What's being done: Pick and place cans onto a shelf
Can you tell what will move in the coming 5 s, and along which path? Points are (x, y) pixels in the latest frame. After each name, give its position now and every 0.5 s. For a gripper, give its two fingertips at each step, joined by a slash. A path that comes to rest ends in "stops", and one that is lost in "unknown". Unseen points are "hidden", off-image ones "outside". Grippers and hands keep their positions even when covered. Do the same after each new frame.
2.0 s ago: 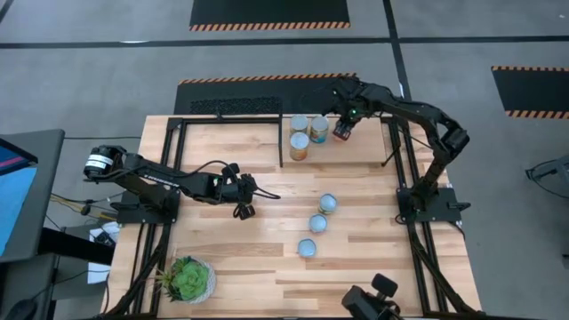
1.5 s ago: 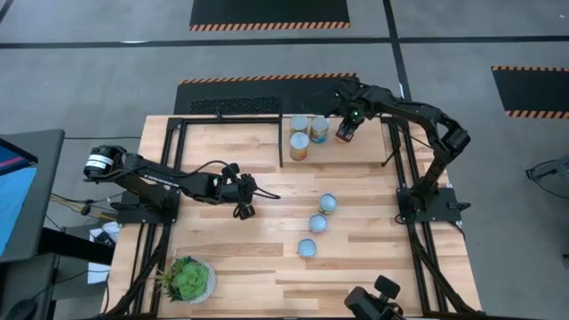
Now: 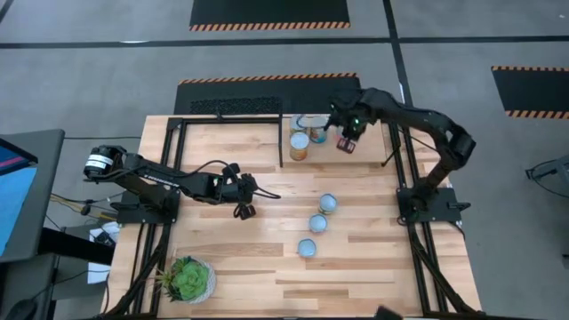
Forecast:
robot's left gripper: (254, 189)/(254, 189) (267, 192)/(267, 192) (277, 193)/(277, 193) stops
robot's right gripper: (348, 136)/(350, 133) (342, 179)/(342, 175) (335, 205)/(334, 201) (332, 211)/(330, 208) (331, 214)/(329, 208) (331, 215)/(328, 203) (332, 215)/(330, 205) (330, 215)/(328, 207) (330, 207)/(330, 206) (339, 169)/(339, 168) (340, 155)/(340, 154)

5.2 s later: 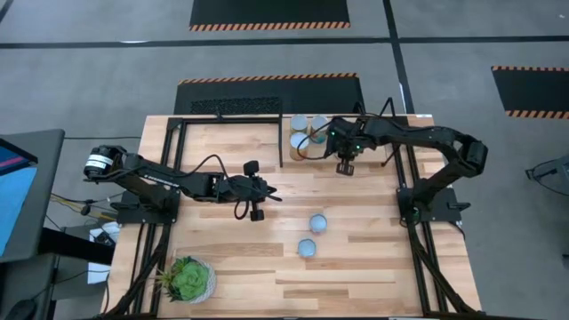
short pink-label can: (317, 223) (317, 223) (317, 223) (317, 223) (317, 223) (320, 220) (335, 205) (350, 190) stops
short orange-label can: (307, 248) (307, 248) (307, 248) (307, 248) (307, 248) (307, 248) (307, 248) (307, 248) hidden hidden (327, 216)
robot's left gripper: (276, 190)/(276, 190) (276, 190)/(276, 190) (276, 190)/(276, 190) (276, 190)/(276, 190) (280, 205)/(280, 205) (302, 224)/(302, 224) (317, 225)/(317, 225) (294, 232)/(294, 232) (291, 260)/(291, 260) (310, 225)/(310, 225) (297, 238)/(297, 238)
robot's right gripper: (339, 155)/(339, 154) (339, 156)/(340, 153) (340, 156)/(342, 151) (336, 168)/(337, 162) (352, 226)/(350, 220) (361, 235)/(361, 229) (368, 241)/(369, 235) (372, 245)/(372, 239) (371, 244)/(371, 238) (372, 243)/(372, 237) (369, 237)/(369, 231)

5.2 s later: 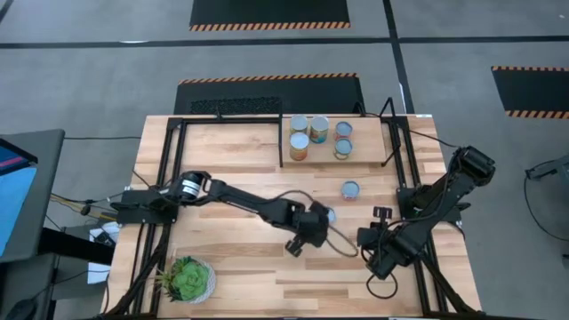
short orange-label can: (327, 216) (330, 213) (332, 209) stops
robot's left gripper: (314, 236)/(314, 236) (321, 232)/(321, 232) (320, 217)/(320, 217) (273, 206)/(273, 206) (266, 203)/(266, 203) (271, 198)/(271, 198) stops
robot's right gripper: (368, 235)/(369, 229) (370, 234)/(370, 228) (371, 233)/(372, 226) (353, 196)/(356, 191) (367, 182)/(368, 176) (367, 176)/(370, 170) (358, 182)/(361, 177) (349, 187)/(352, 180) (351, 187)/(355, 179) (353, 184)/(354, 184) (366, 169)/(366, 169)

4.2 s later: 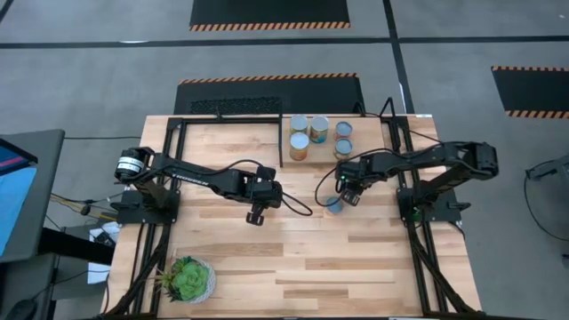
robot's right gripper: (351, 187)/(355, 181) (355, 184)/(355, 184) (371, 152)/(371, 152) (375, 127)/(375, 127) (369, 128)/(369, 128) (366, 125)/(367, 122) (365, 123)/(366, 120) (363, 134)/(364, 131) (350, 188)/(350, 185) (339, 209)/(339, 206) (336, 216)/(335, 210)

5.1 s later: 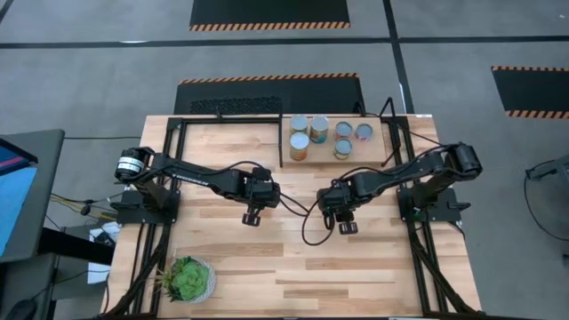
robot's right gripper: (337, 218)/(335, 209) (337, 220)/(335, 210) (338, 215)/(338, 214) (367, 178)/(367, 178) (369, 157)/(369, 157) (362, 158)/(363, 158) (362, 156)/(363, 154) (360, 155)/(361, 152) stops

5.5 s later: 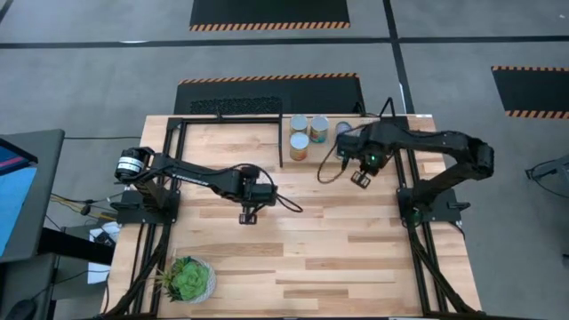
robot's left gripper: (258, 197)/(258, 197) (232, 204)/(232, 204) (240, 216)/(240, 216) (239, 206)/(239, 206) (229, 198)/(229, 198) (226, 197)/(226, 197) (221, 200)/(221, 200) stops
robot's right gripper: (373, 169)/(375, 167) (352, 203)/(351, 199) (354, 220)/(352, 217) (352, 217)/(351, 213) (357, 212)/(356, 208) (359, 209)/(358, 205) (359, 204)/(358, 200) (355, 197)/(355, 194) stops

